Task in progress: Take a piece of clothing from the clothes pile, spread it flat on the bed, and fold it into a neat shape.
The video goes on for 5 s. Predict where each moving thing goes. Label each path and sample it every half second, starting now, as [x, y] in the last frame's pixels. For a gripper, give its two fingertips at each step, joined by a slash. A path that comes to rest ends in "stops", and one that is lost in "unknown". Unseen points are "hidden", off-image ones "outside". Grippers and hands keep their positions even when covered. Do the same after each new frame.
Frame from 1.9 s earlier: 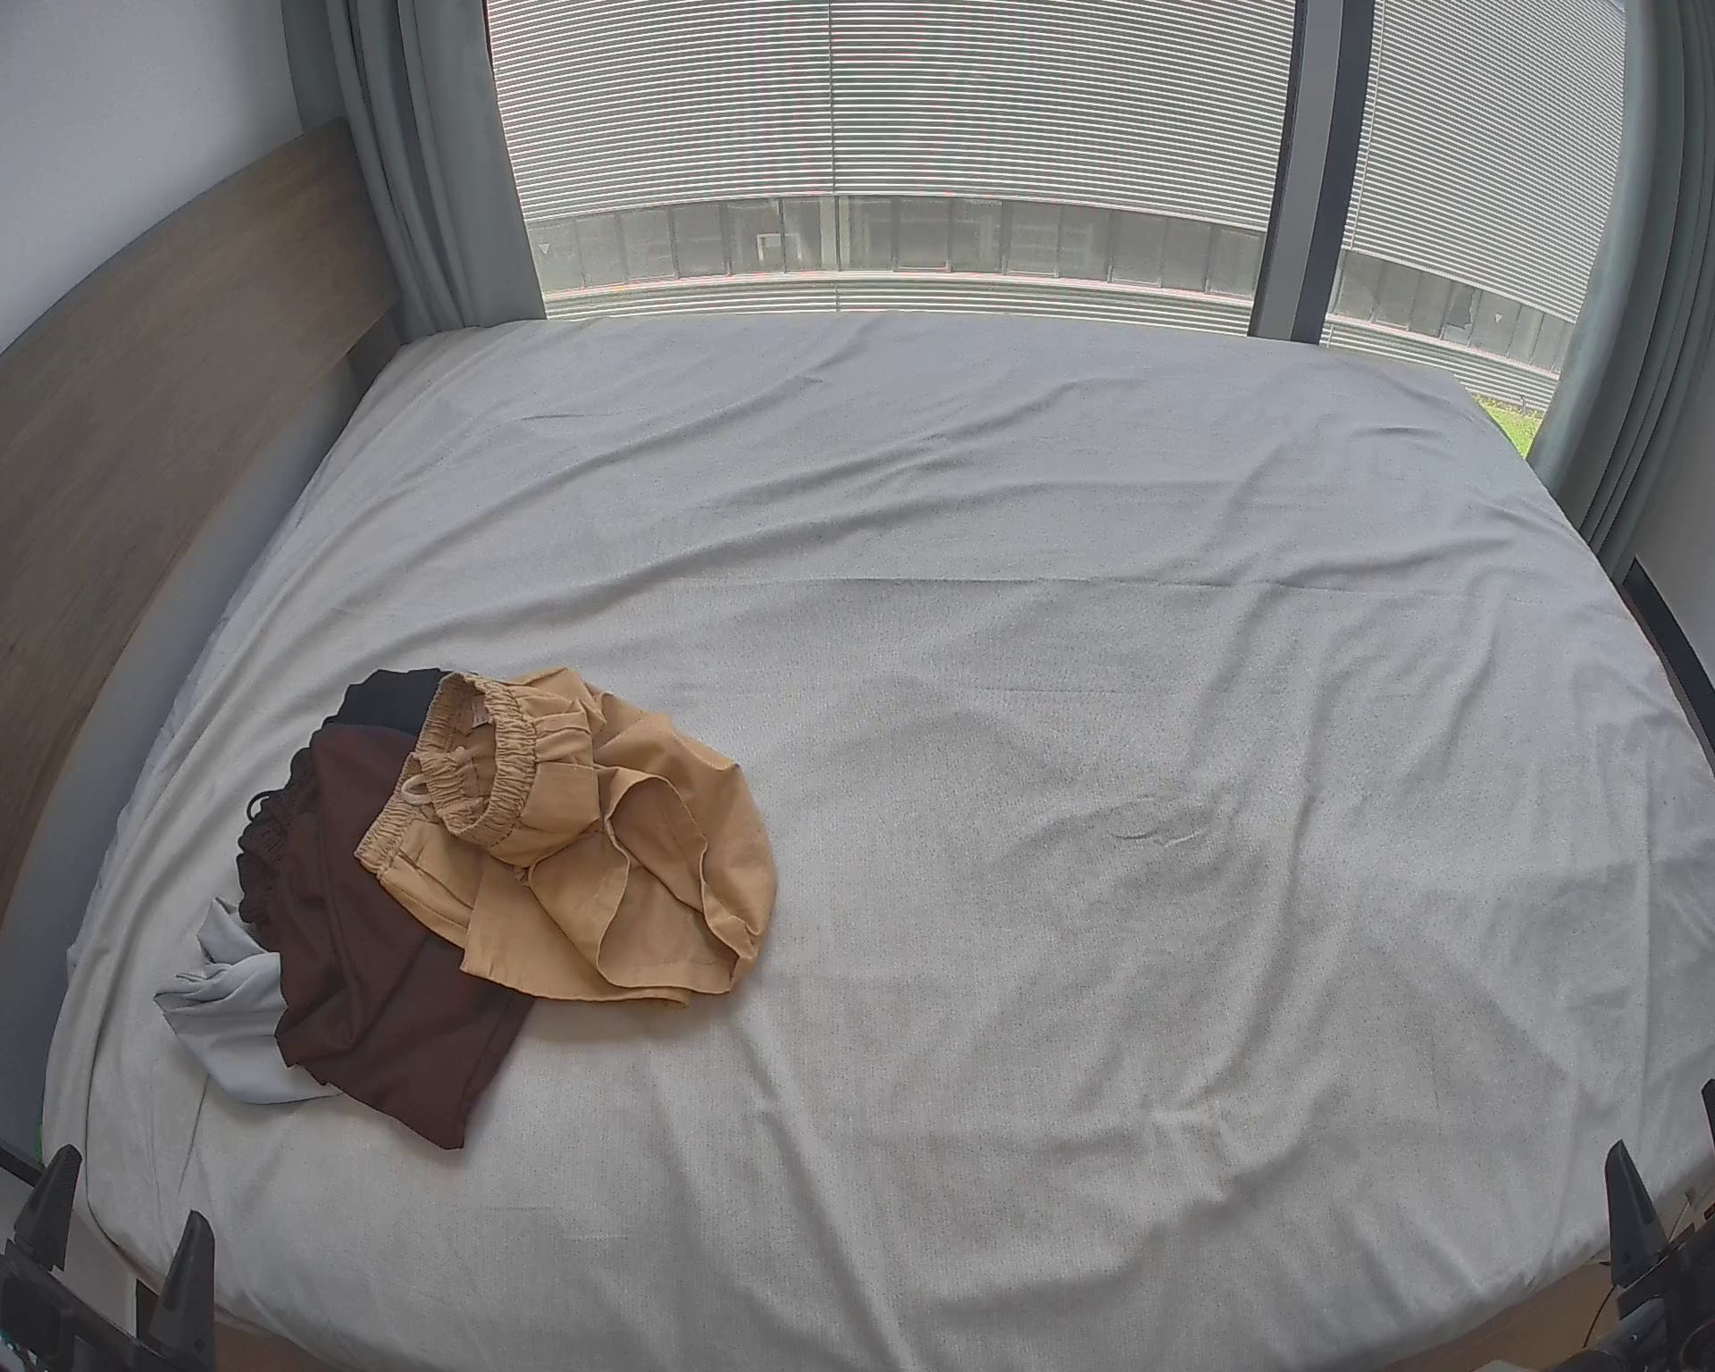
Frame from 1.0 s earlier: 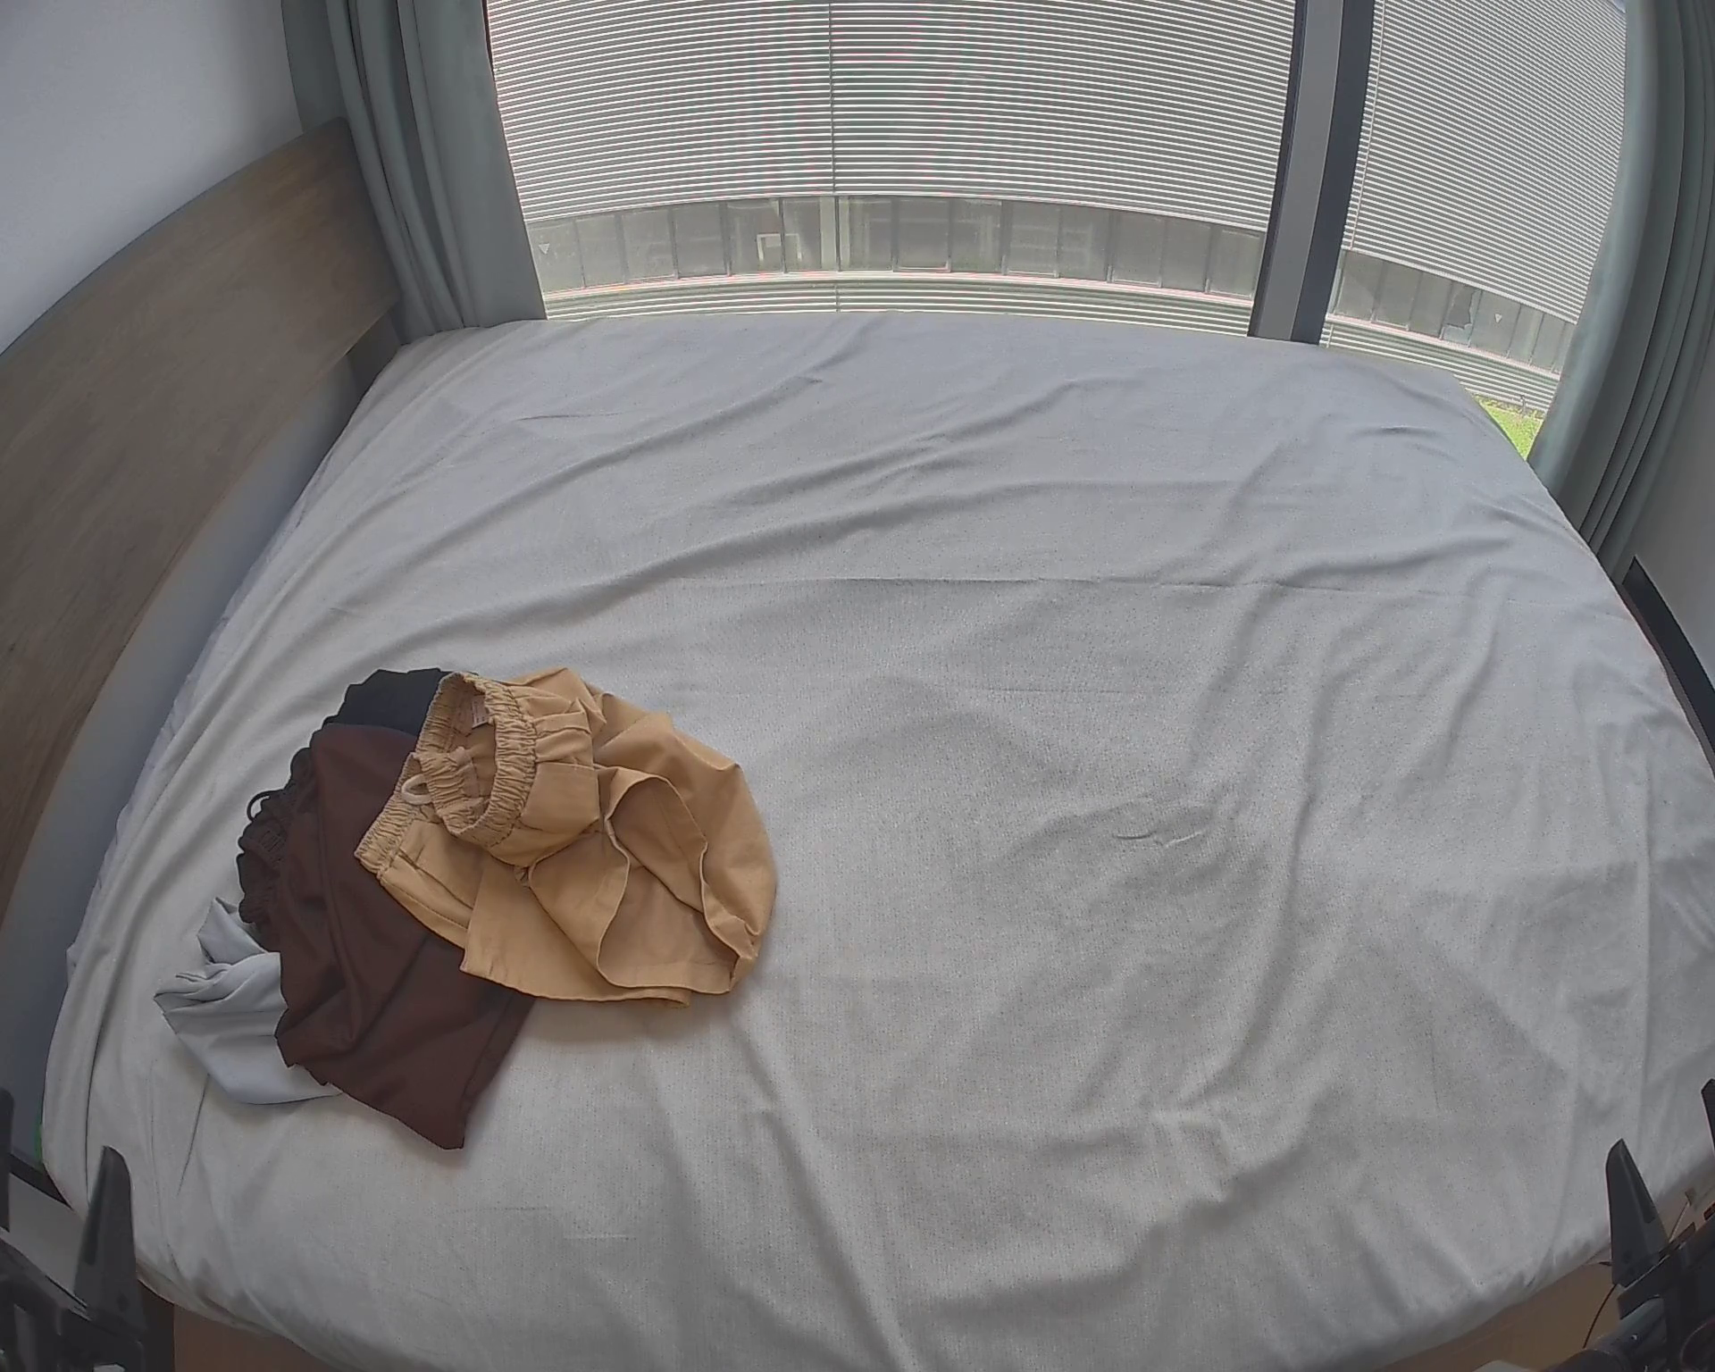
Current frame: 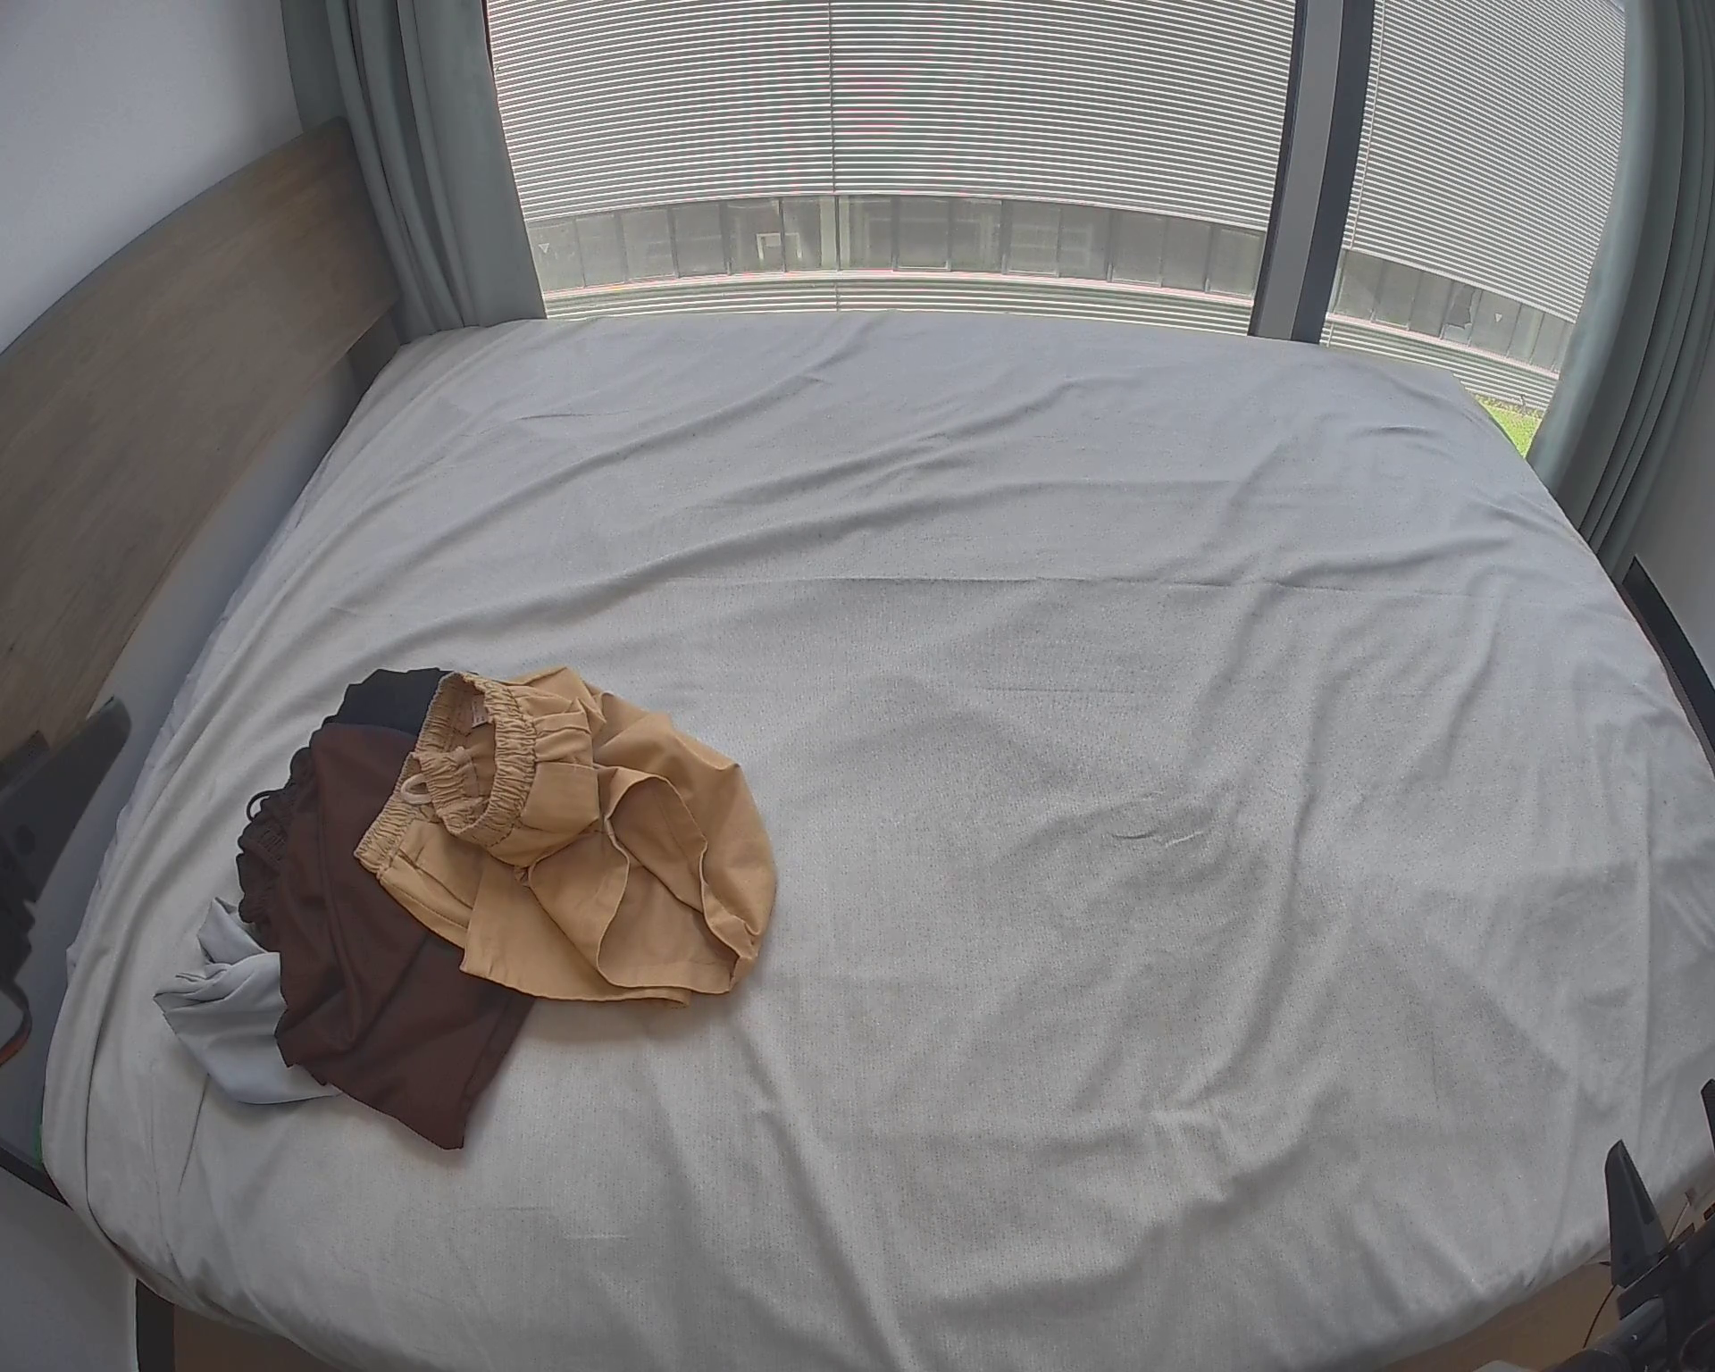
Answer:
robot's left gripper: [40, 734]/[113, 709] [192, 686]/[298, 648] [314, 752]/[418, 707] [359, 764]/[461, 723] [398, 781]/[499, 742] [441, 774]/[538, 737] [479, 755]/[572, 720] [514, 758]/[604, 720] [531, 744]/[602, 715] [563, 744]/[569, 742] [563, 712]/[567, 707]

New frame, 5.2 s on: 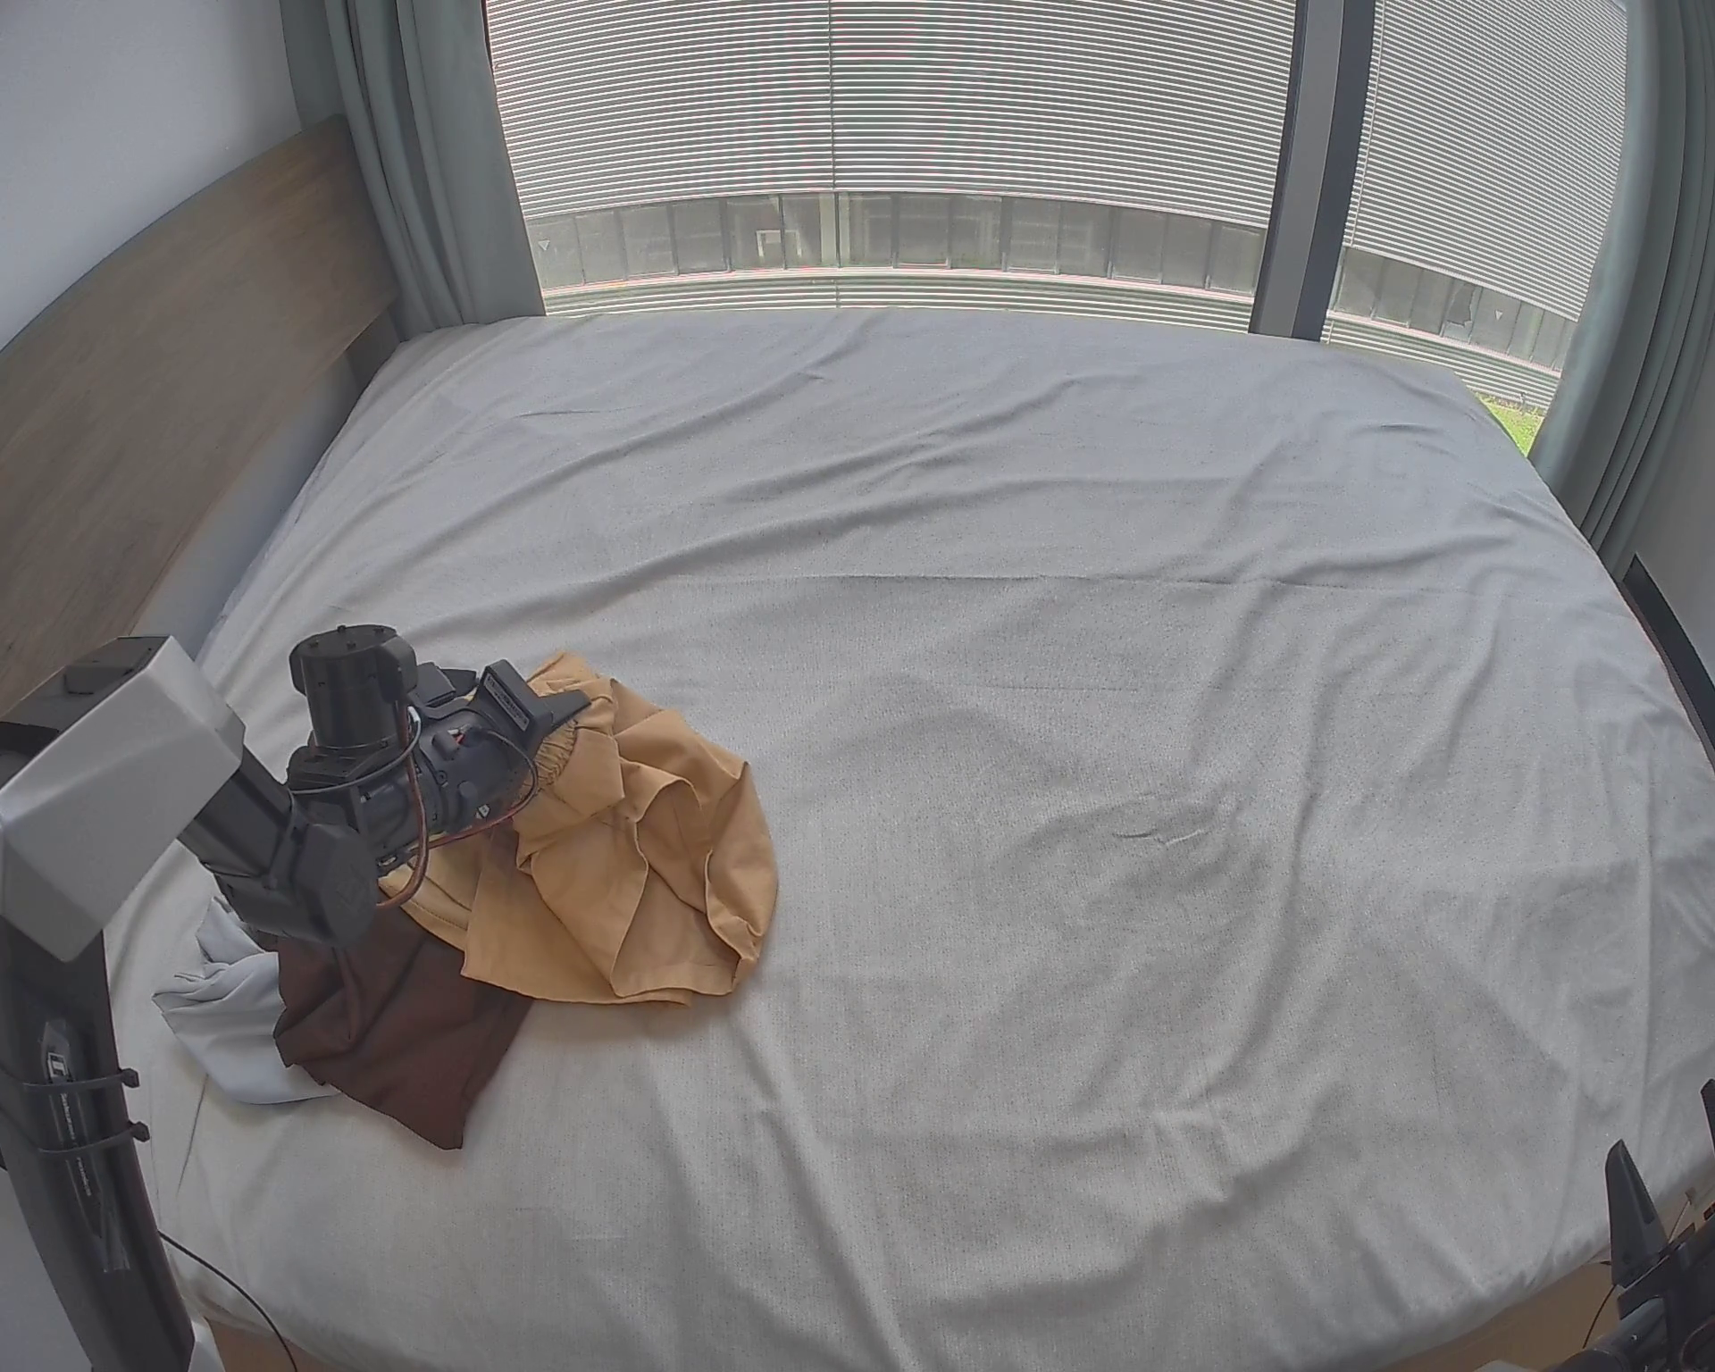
tan drawstring shorts: [584, 839] [589, 832] [595, 823] [639, 815] [689, 817] [742, 825] [787, 831] [882, 837] [997, 848] [1096, 858] [1093, 859]
robot's left gripper: [580, 703]/[583, 698] [581, 668]/[582, 661] [584, 620]/[582, 611] [578, 564]/[574, 554] [624, 558]/[620, 546] [696, 534]/[692, 520] [770, 518]/[765, 503] [865, 465]/[859, 449] [1076, 441]/[1072, 425] [1201, 424]/[1197, 407] [1243, 426]/[1239, 411]

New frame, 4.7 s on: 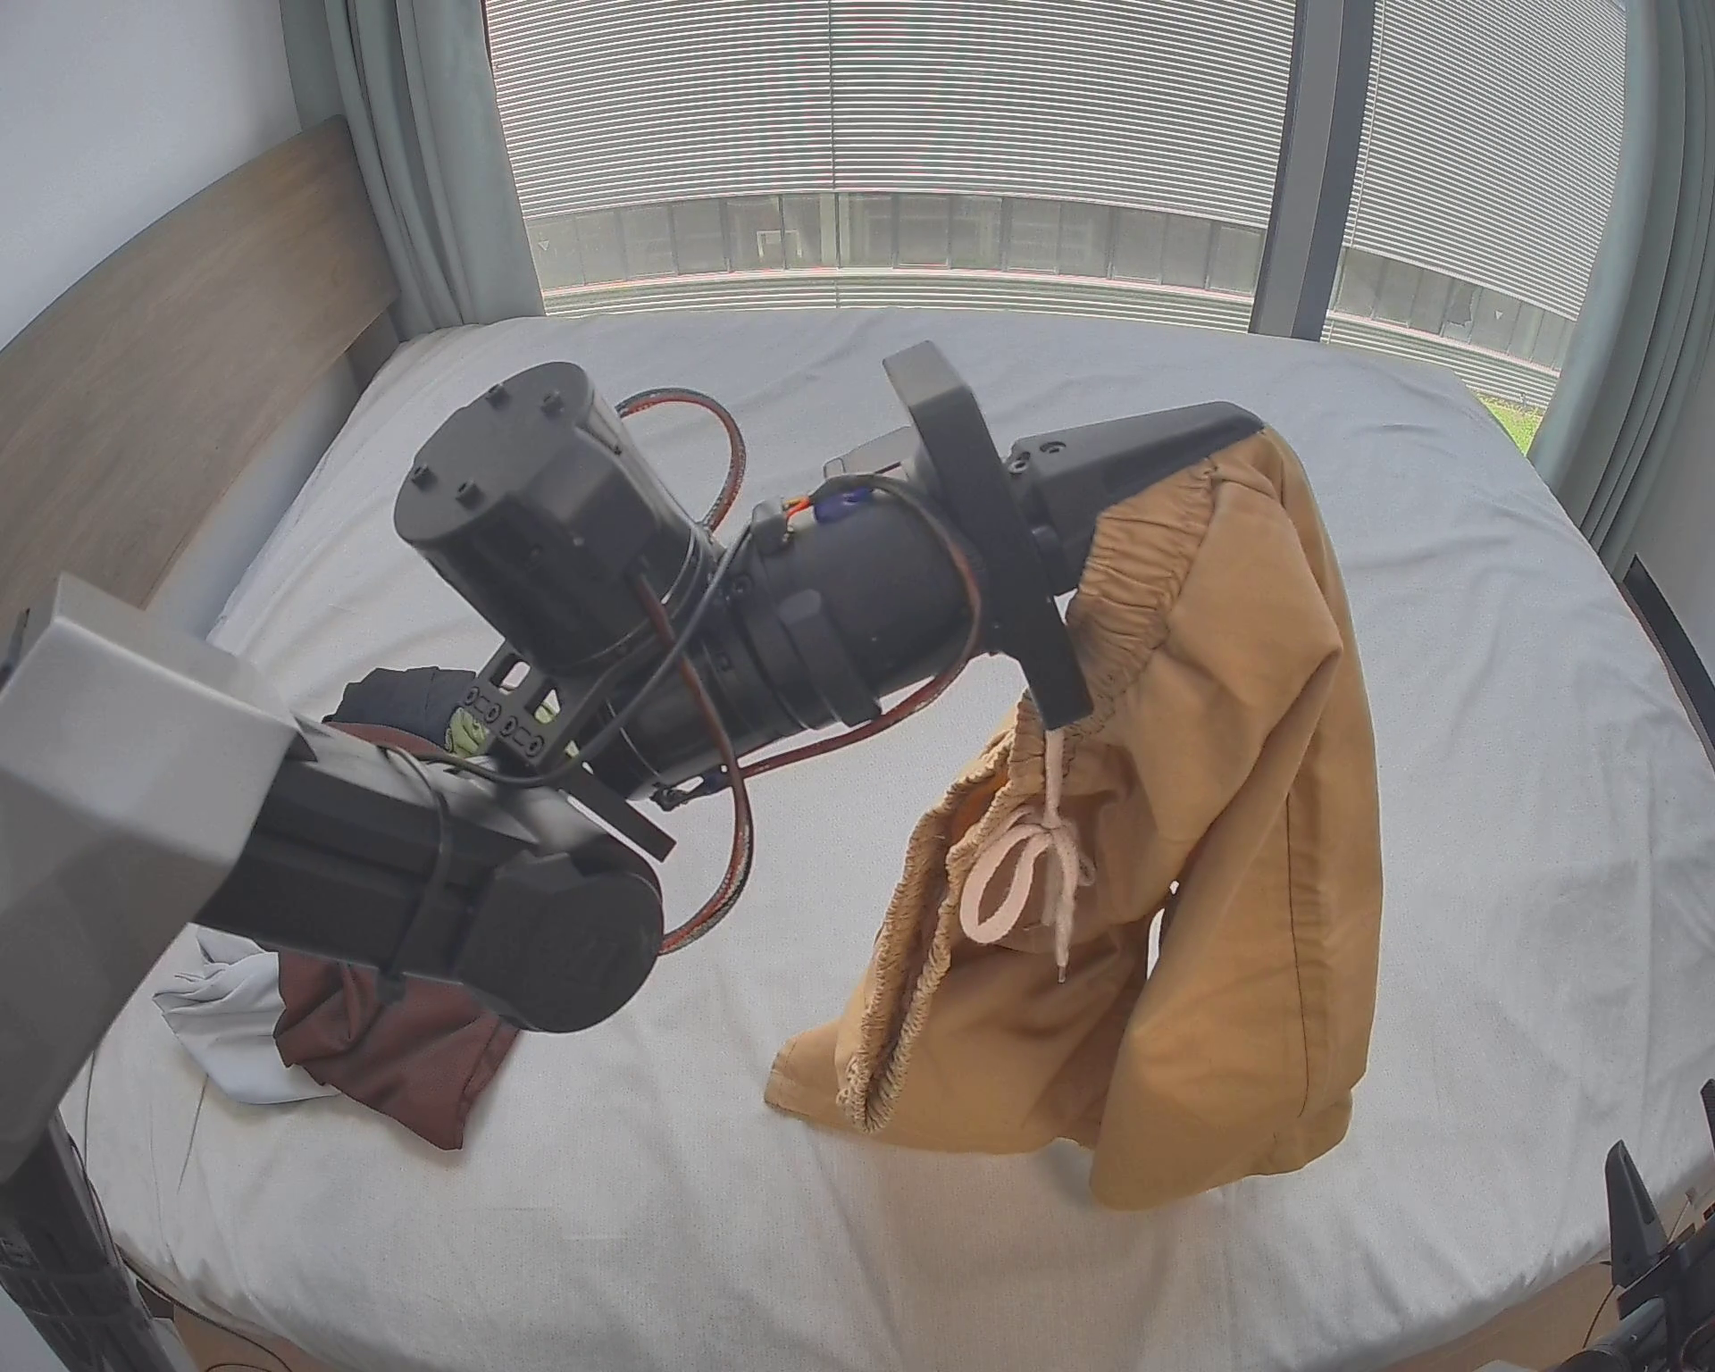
tan drawstring shorts: [1133, 860] [1066, 859] [1005, 865] [951, 882] [898, 900] [881, 904] [868, 906] stops
robot's left gripper: [1250, 429]/[1246, 412] [1124, 440]/[1121, 426] [875, 500]/[874, 489] [727, 541]/[725, 532] [655, 662]/[656, 655] [602, 679]/[603, 672] [576, 681]/[577, 674] [562, 679]/[563, 673] stops
robot's right gripper: [1624, 1137]/[1710, 1080] [1624, 1137]/[1710, 1080] [1624, 1137]/[1710, 1080] [1624, 1137]/[1710, 1080] [1623, 1137]/[1710, 1080] [1637, 1124]/outside [1701, 1050]/outside [1587, 867]/[1618, 825] [1310, 955]/[1383, 921] [1196, 1015]/[1276, 991] [1100, 1089]/[1185, 1064]

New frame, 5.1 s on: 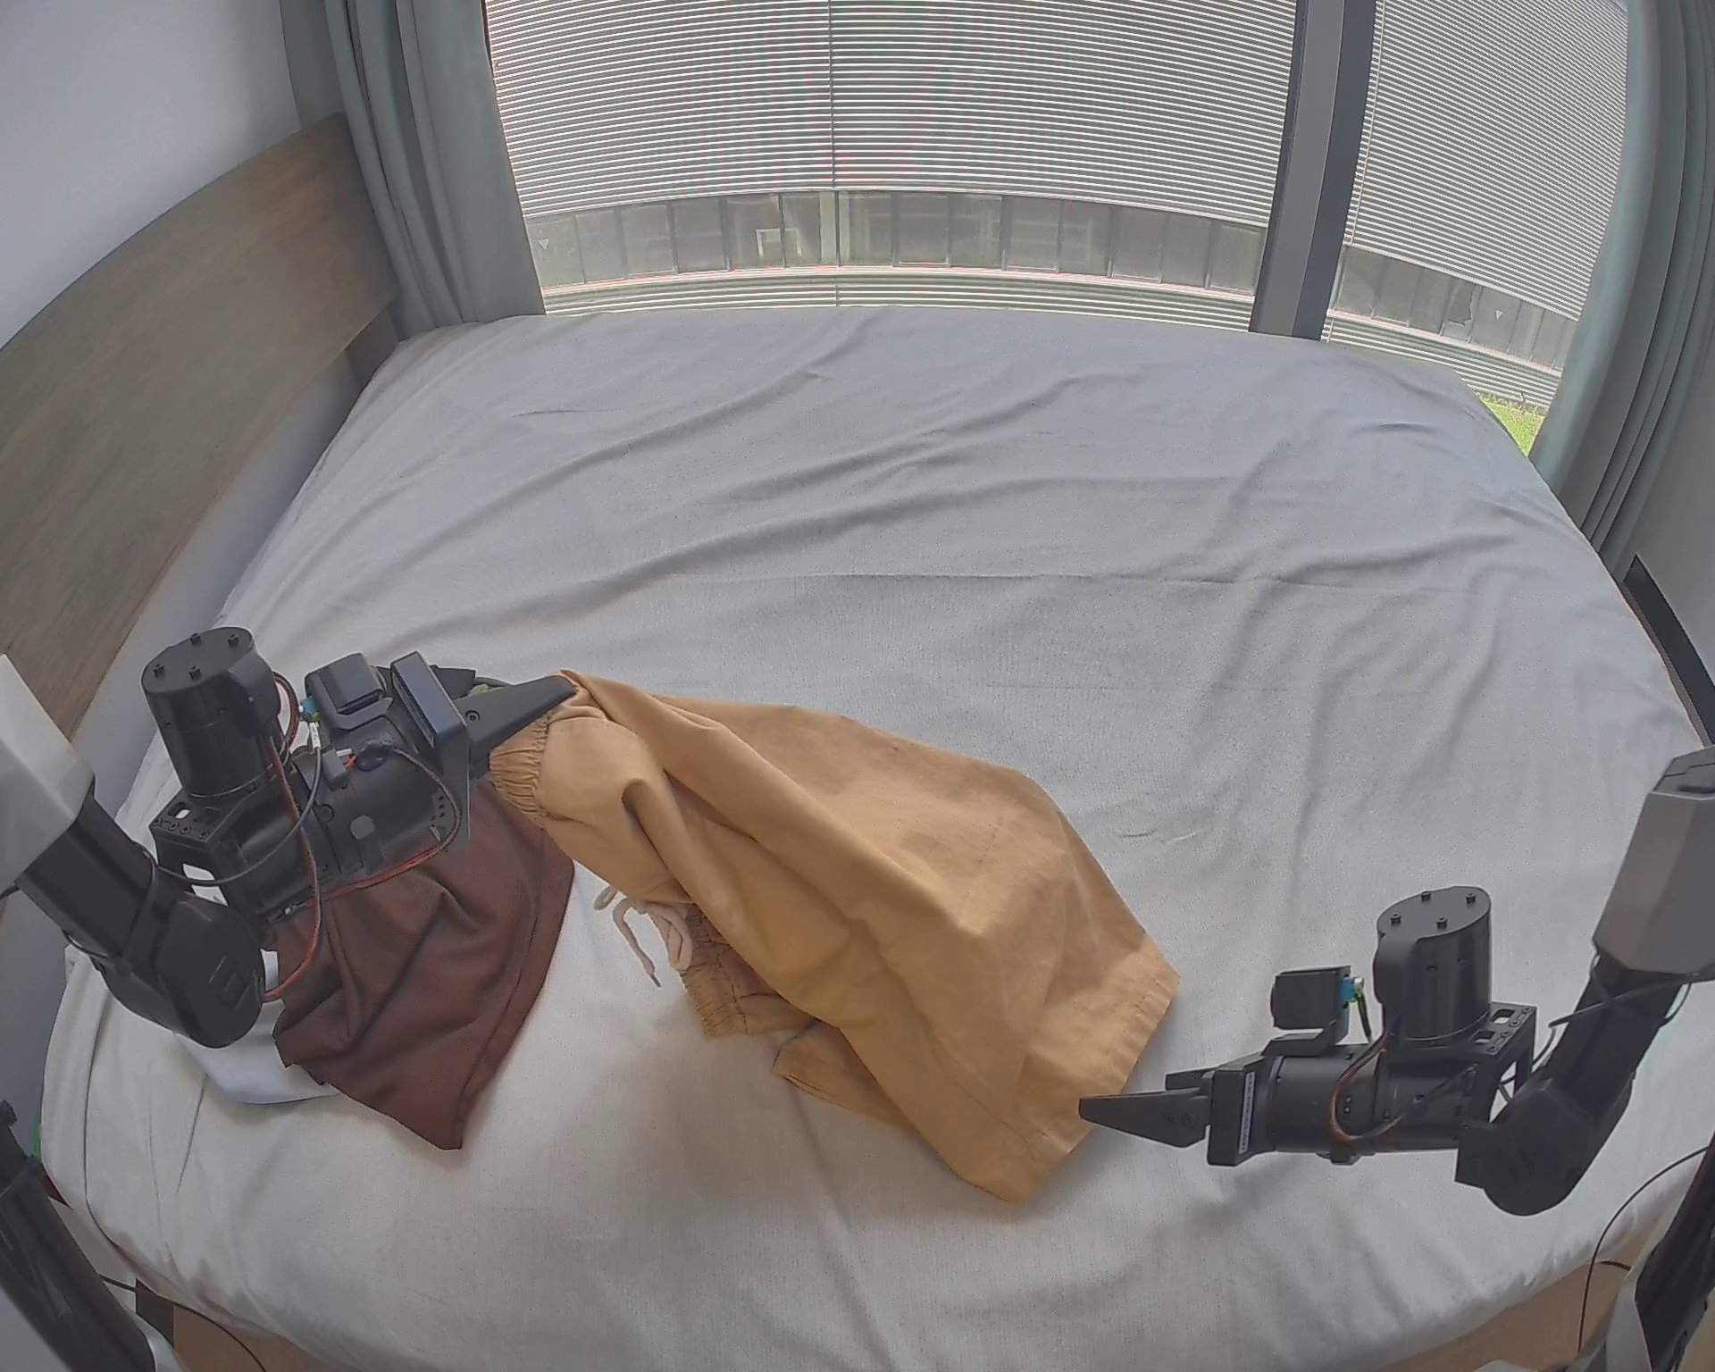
robot's right gripper: [1086, 1098]/[1171, 1073] [1040, 1118]/[1124, 1103] [1013, 1097]/[1095, 1081] [1064, 1059]/[1067, 1059] [1138, 898]/[1141, 899] [1132, 950]/[1150, 955] [1076, 1002]/[1137, 999] [1085, 1004]/[1127, 996] [1123, 971]/[1126, 971] [1202, 924]/[1203, 924] [1173, 965]/[1177, 964]

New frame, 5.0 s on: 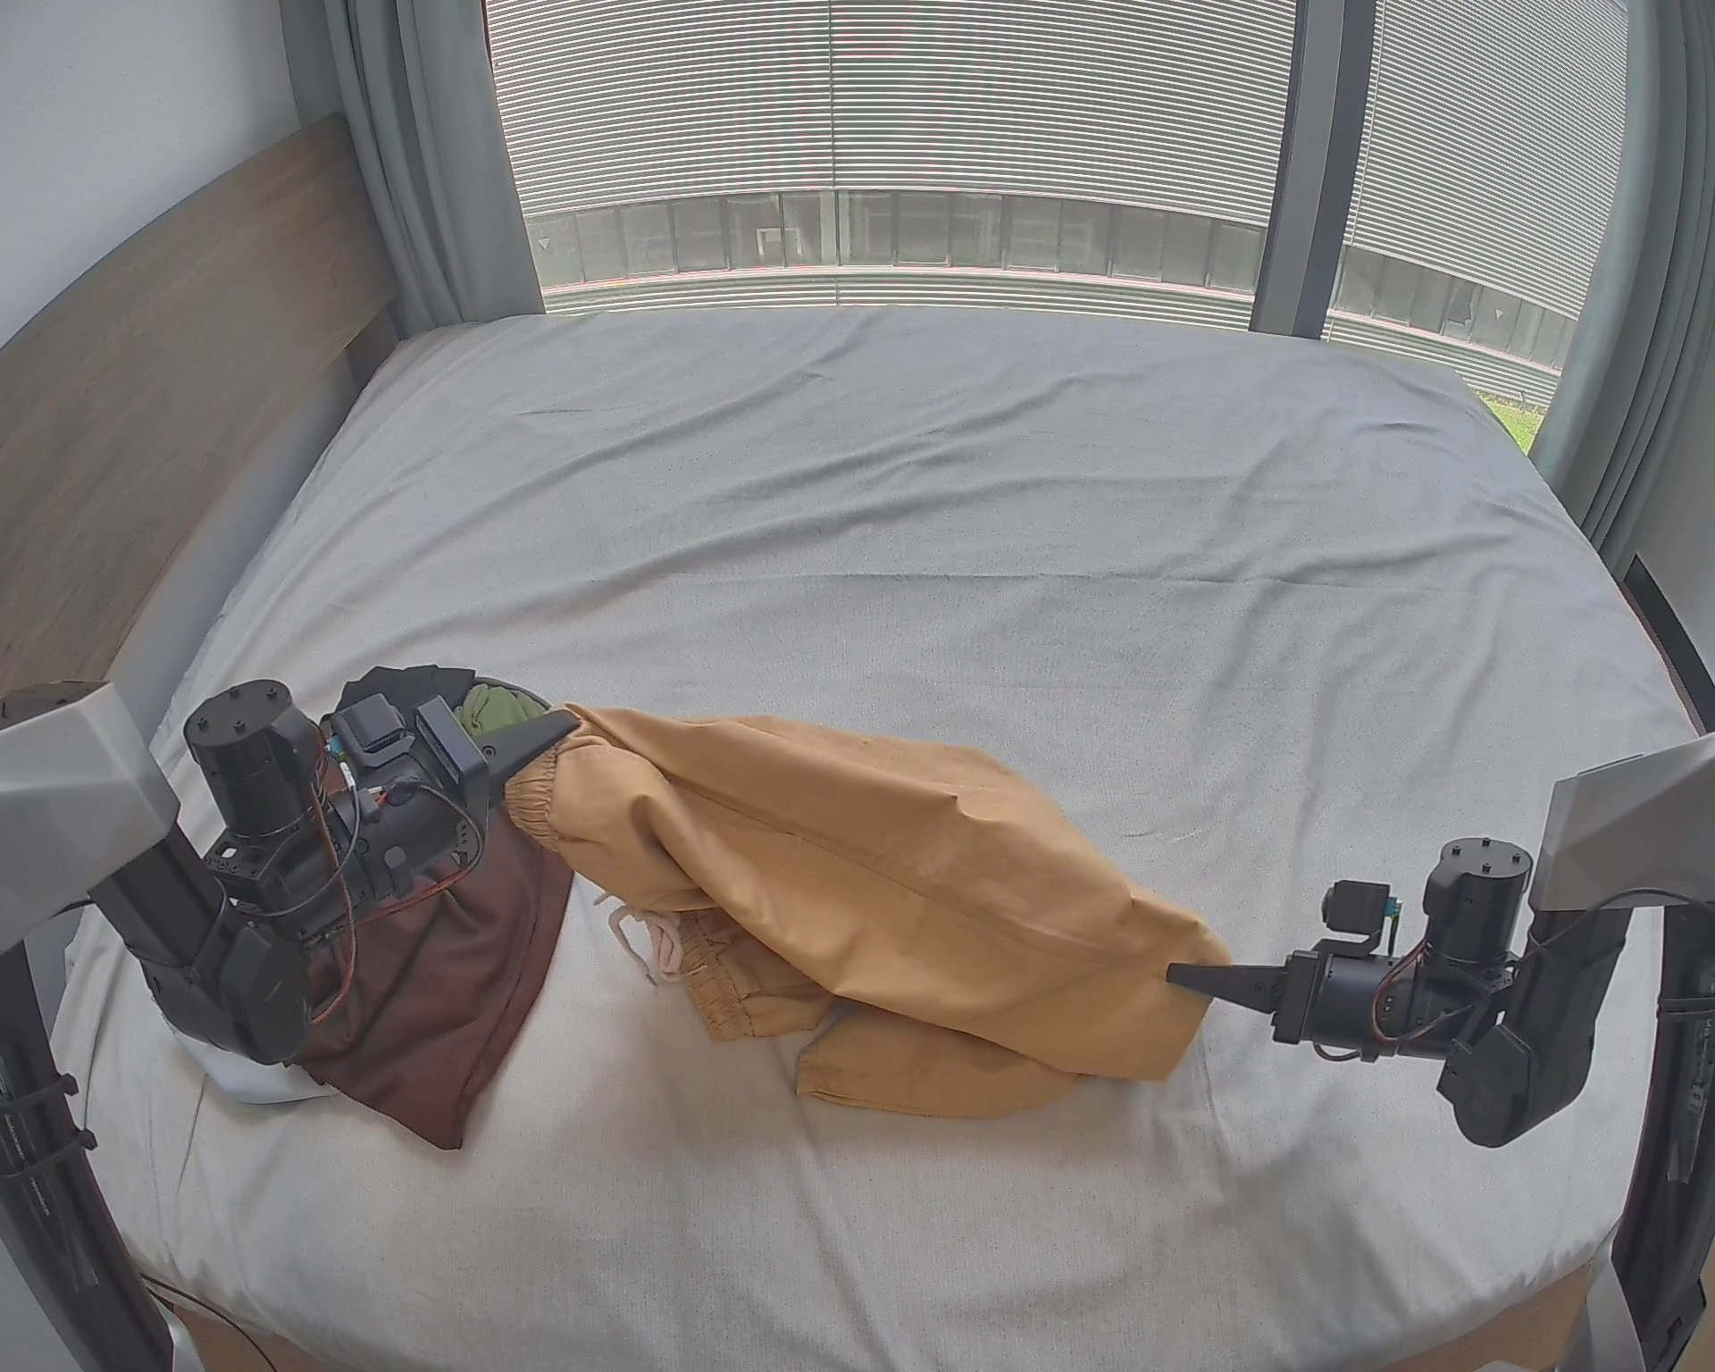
tan drawstring shorts: [866, 903] [862, 905] [860, 905] [860, 903] [855, 863] [844, 839] [855, 841] [851, 834] [844, 836] [837, 823] [829, 809]
robot's left gripper: [568, 724]/[569, 719] [570, 724]/[571, 719] [571, 725]/[572, 720] [571, 724]/[572, 718] [552, 671]/[552, 666] [512, 636]/[512, 631] [505, 683]/[507, 678] [493, 669]/[494, 664] [470, 696]/[472, 690] [459, 694]/[462, 688] [454, 600]/[456, 595]
robot's right gripper: [1173, 965]/[1177, 964] [1079, 1026]/[1120, 1009] [1078, 1023]/[1114, 1003] [1106, 995]/[1108, 994] [1153, 829]/[1155, 829] [1188, 768]/[1190, 767] [1213, 738]/[1214, 738] [1222, 714]/[1223, 714] [1222, 701]/[1224, 701] [1199, 714]/[1201, 714] [1203, 705]/[1205, 705]

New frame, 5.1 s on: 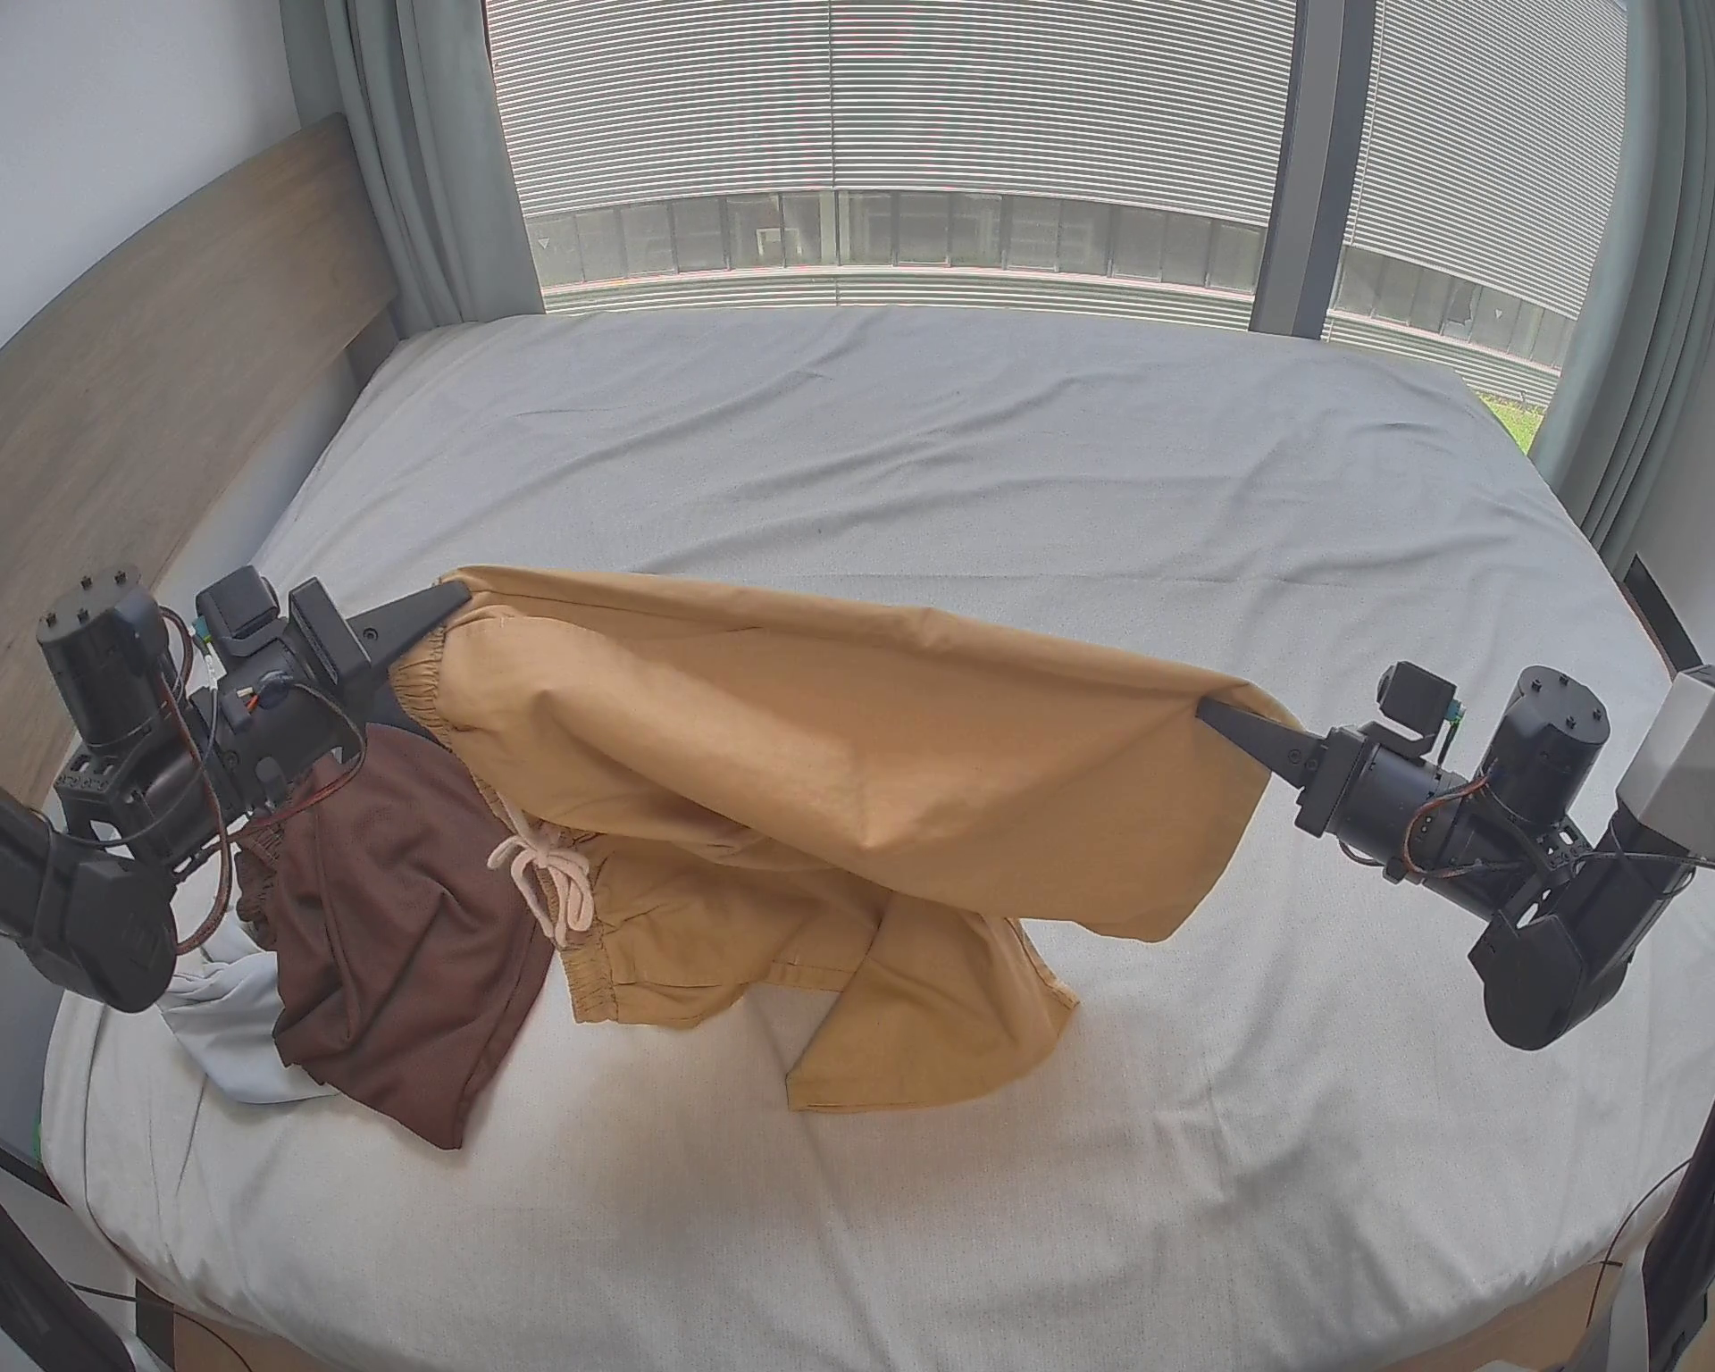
tan drawstring shorts: [828, 807] [844, 820] [849, 807] [855, 791] [857, 782] [857, 780] [860, 781] [860, 784] [855, 796] [847, 812] [847, 812]
robot's left gripper: [455, 595]/[457, 589] [479, 665]/[481, 660] [498, 664]/[501, 660] [516, 644]/[518, 640] [528, 618]/[530, 614] [544, 608]/[546, 604] [569, 598]/[571, 594] [586, 592]/[588, 588] [589, 608]/[618, 543] [572, 630]/[609, 552] [521, 672]/[575, 601]
robot's right gripper: [1206, 701]/[1208, 701] [1234, 657]/[1235, 658] [1228, 624]/[1229, 625] [1220, 599]/[1221, 600] [1200, 588]/[1202, 590] [1180, 579]/[1182, 581] [1163, 583]/[1165, 585] [1154, 582]/[1156, 583] [1175, 539]/[1211, 571] [1185, 569]/[1224, 600] [1174, 651]/[1218, 677]

